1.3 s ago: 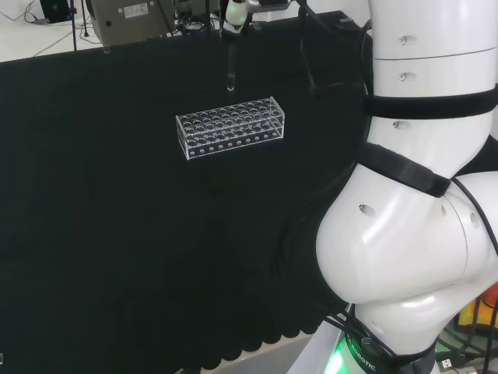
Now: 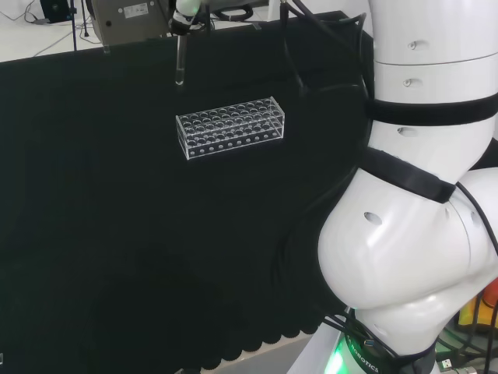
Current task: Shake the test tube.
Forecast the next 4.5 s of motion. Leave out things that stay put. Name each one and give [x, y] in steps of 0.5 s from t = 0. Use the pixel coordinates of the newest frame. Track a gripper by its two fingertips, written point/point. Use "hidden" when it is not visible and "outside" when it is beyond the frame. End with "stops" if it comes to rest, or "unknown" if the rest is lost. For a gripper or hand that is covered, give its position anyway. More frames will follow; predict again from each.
clear glass test tube: [181, 56] [202, 58] [258, 52] [282, 45] [255, 47] [225, 52] [228, 54] [239, 55] [272, 47] [268, 51]
robot gripper: [181, 34]/[184, 27] [200, 36]/[203, 29] [256, 30]/[259, 23] [280, 25]/[283, 18] [253, 26]/[256, 19] [223, 31]/[227, 24] [226, 33]/[229, 26] [237, 34]/[240, 26] [270, 27]/[273, 20] [266, 31]/[269, 24]

